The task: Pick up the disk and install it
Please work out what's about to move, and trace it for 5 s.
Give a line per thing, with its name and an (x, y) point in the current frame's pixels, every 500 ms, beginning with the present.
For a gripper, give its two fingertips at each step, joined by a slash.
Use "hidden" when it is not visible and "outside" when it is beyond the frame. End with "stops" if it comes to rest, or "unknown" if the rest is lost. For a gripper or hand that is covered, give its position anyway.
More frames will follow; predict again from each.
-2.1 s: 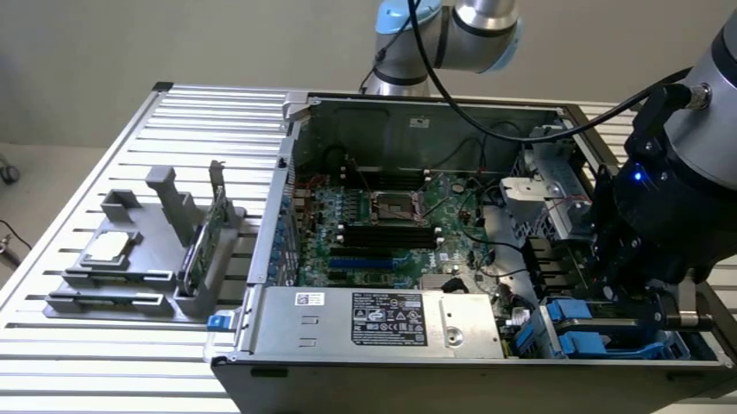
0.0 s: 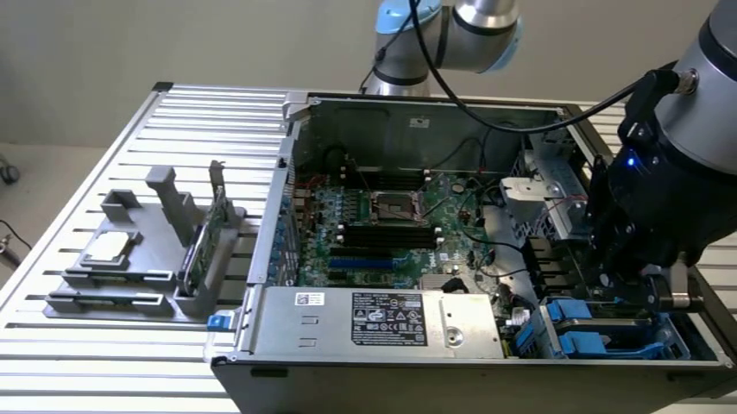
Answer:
gripper: (596, 287)/(591, 270) (599, 283)/(593, 267) (605, 284)/(599, 267) (614, 279)/(607, 263) (621, 278)/(615, 262) (622, 279)/(615, 263) (618, 282)/(612, 266) (617, 285)/(611, 269) (615, 280)/(612, 274) (614, 287)/(612, 280) (615, 300)/(612, 293)

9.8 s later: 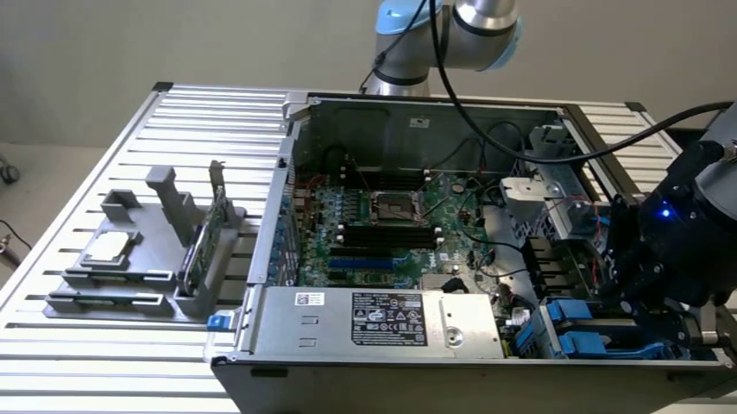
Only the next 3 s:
gripper: (614, 308)/(611, 301) (612, 308)/(610, 302) (611, 309)/(608, 303) (610, 311)/(607, 303) (613, 310)/(607, 294) (600, 308)/(595, 292) (590, 305)/(585, 289)

